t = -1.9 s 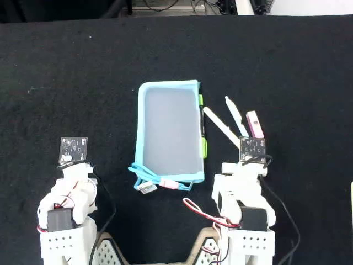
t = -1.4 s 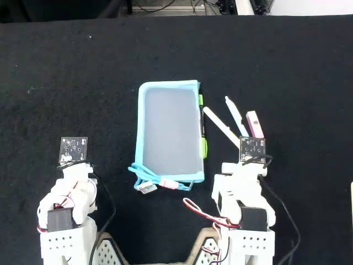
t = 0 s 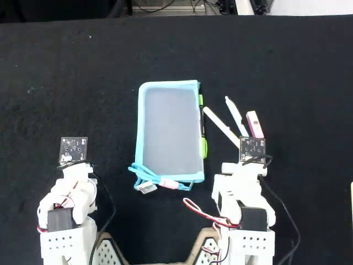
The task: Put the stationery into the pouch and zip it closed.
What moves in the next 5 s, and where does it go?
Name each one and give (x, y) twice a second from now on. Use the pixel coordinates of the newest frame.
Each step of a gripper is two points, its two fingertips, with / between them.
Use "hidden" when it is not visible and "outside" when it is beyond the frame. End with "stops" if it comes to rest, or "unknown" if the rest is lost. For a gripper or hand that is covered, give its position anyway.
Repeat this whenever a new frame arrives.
blue-edged mesh zipper pouch: (169, 132) (169, 132) (169, 132) (169, 132) (169, 132) (169, 132) (169, 132) (168, 135) (168, 133) (169, 127) (170, 122)
left gripper: (83, 167)/(76, 167) (83, 167)/(76, 167) (83, 167)/(76, 167) (70, 159)/(63, 160) (62, 137)/(56, 139) (77, 132)/(71, 133) (85, 133)/(79, 133) stops
right gripper: (237, 161)/(244, 161) (237, 161)/(244, 161) (236, 159)/(244, 159) (229, 150)/(236, 149) (218, 139)/(225, 137) (182, 158)/(190, 153) (164, 174)/(176, 165) (157, 188)/(171, 176) (156, 195)/(170, 180) (160, 196)/(173, 181) (164, 198)/(177, 182)

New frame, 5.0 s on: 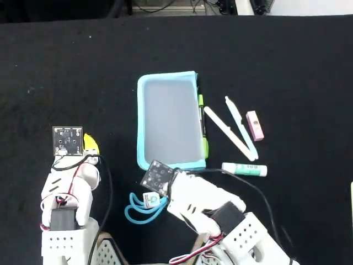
right gripper: (164, 198)/(177, 182) (169, 193)/(184, 178) (171, 192)/(186, 177) (171, 193)/(187, 178) (172, 193)/(189, 179) (176, 192)/(193, 181) (180, 192)/(197, 182) (185, 189)/(203, 180) (196, 176)/(215, 169) (196, 179)/(214, 173) (196, 183)/(211, 178)

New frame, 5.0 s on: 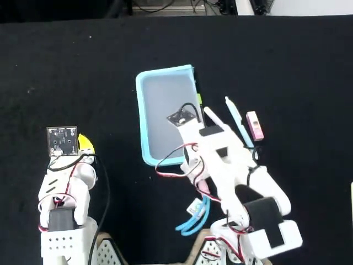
blue-edged mesh zipper pouch: (170, 116) (171, 117) (166, 115) (156, 112) (152, 110) (151, 107) (144, 107) (135, 108) (125, 109) (127, 113) (128, 116)
left gripper: (79, 134)/(74, 134) (79, 134)/(74, 134) (82, 134)/(76, 134) (86, 134)/(80, 134) (80, 122)/(66, 126) (106, 122)/(88, 124) (119, 127)/(100, 127) (117, 133)/(99, 132) (115, 138)/(97, 138) (119, 142)/(103, 140) (124, 146)/(110, 141)
right gripper: (196, 183)/(211, 178) (200, 186)/(208, 183) (191, 175)/(198, 172) (175, 153)/(181, 149) (166, 143)/(173, 139) (158, 143)/(164, 139) (152, 148)/(158, 143) (148, 155)/(155, 150) (145, 162)/(152, 157) (145, 159)/(152, 154) (145, 155)/(152, 151)

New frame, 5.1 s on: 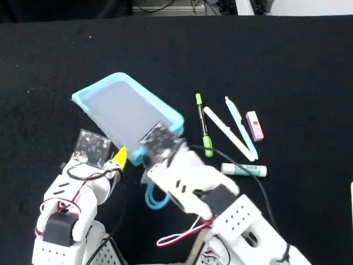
blue-edged mesh zipper pouch: (129, 117) (130, 112) (131, 107) (131, 104) (130, 103) (128, 103) (126, 102) (129, 104) (127, 106) (133, 105) (135, 107)
left gripper: (125, 146)/(111, 141) (129, 146)/(113, 142) (134, 146)/(116, 142) (136, 145)/(117, 141) (135, 142)/(119, 138) (134, 140)/(120, 135) (122, 136)/(114, 133) (90, 131)/(86, 130) (91, 132)/(87, 131) (104, 133)/(99, 133) (109, 130)/(103, 129)
right gripper: (145, 155)/(152, 150) (147, 150)/(155, 146) (149, 146)/(158, 141) (151, 144)/(159, 139) (150, 144)/(159, 139) (150, 144)/(159, 139) (154, 143)/(162, 138) (170, 134)/(179, 129) (180, 127)/(189, 122) (181, 127)/(190, 122) (183, 124)/(192, 119)

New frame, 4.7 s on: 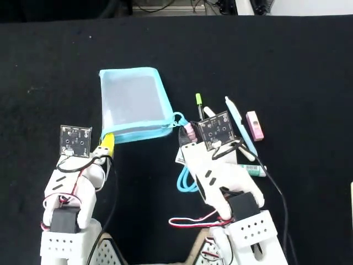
blue-edged mesh zipper pouch: (135, 105) (135, 108) (135, 111) (135, 113) (136, 112) (137, 111) (138, 111) (138, 113) (138, 117) (139, 126) (140, 125)
left gripper: (109, 133)/(104, 133) (108, 127)/(103, 127) (107, 122)/(102, 120) (107, 117)/(101, 115) (107, 116)/(102, 114) (108, 115)/(102, 113) (108, 116)/(103, 114) (108, 120)/(103, 118) (109, 125)/(103, 123) (109, 135)/(103, 132) (110, 137)/(105, 134)
right gripper: (181, 126)/(191, 122) (183, 122)/(192, 118) (185, 118)/(194, 113) (187, 115)/(195, 110) (191, 118)/(199, 113) (194, 121)/(203, 115) (204, 125)/(213, 120) (223, 131)/(234, 128) (238, 135)/(253, 135) (232, 130)/(251, 130) (201, 121)/(216, 118)

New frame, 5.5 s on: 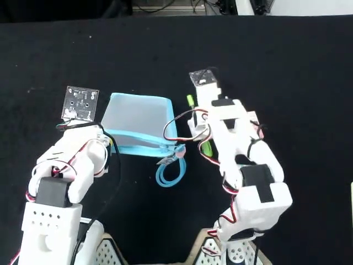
green and black marker: (199, 126) (234, 153) (269, 180) (290, 195) hidden hidden hidden (321, 171) (274, 164) (214, 155) (179, 150)
right gripper: (196, 124)/(202, 121) (231, 148)/(238, 147) (266, 172)/(273, 173) (291, 179)/(298, 182) (302, 161)/(308, 165) (310, 151)/(316, 155) (316, 151)/(322, 155) (322, 151)/(329, 155) (276, 148)/(284, 147) (217, 145)/(226, 138) (181, 142)/(192, 132)

